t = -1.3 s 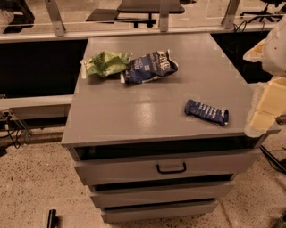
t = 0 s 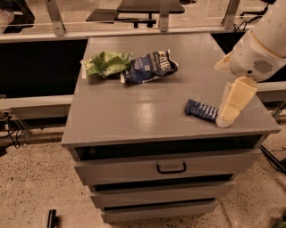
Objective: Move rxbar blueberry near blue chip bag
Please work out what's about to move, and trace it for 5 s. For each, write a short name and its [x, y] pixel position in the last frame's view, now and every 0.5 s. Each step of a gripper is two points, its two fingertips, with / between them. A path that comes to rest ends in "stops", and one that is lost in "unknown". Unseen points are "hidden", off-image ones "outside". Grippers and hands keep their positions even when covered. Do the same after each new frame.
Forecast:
blue RXBAR snack bar: [206, 112] [206, 112] [206, 112] [206, 112] [206, 112] [206, 113] [206, 114] [206, 115] [206, 115] [208, 105] [211, 91]
robot gripper with yellow fingers: [222, 124]/[215, 67] [214, 129]/[209, 77] [212, 137]/[208, 85] [209, 136]/[210, 86] [207, 134]/[209, 88] [205, 129]/[207, 94] [202, 122]/[203, 106] [202, 122]/[203, 106] [202, 122]/[202, 106] [204, 112]/[205, 96] [206, 98]/[208, 81]

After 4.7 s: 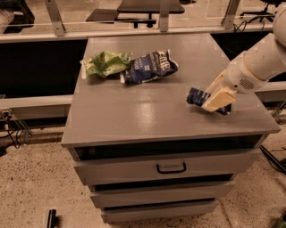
blue RXBAR snack bar: [209, 101] [212, 87] [211, 76] [208, 70] [203, 70] [198, 71] [194, 73] [190, 75] [188, 76] stops
robot gripper with yellow fingers: [205, 108]/[206, 92] [208, 94]/[209, 77] [207, 83]/[209, 67] [204, 76]/[206, 61] [200, 76]/[202, 62] [196, 76]/[198, 63] [191, 78]/[193, 65] [188, 80]/[189, 67] [185, 81]/[187, 68] stops

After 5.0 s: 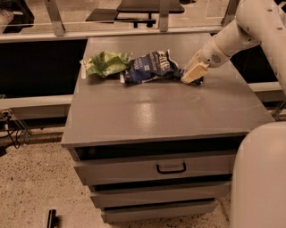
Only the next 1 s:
robot gripper with yellow fingers: [183, 81]/[185, 68] [185, 85]/[191, 56] [191, 85]/[200, 45]

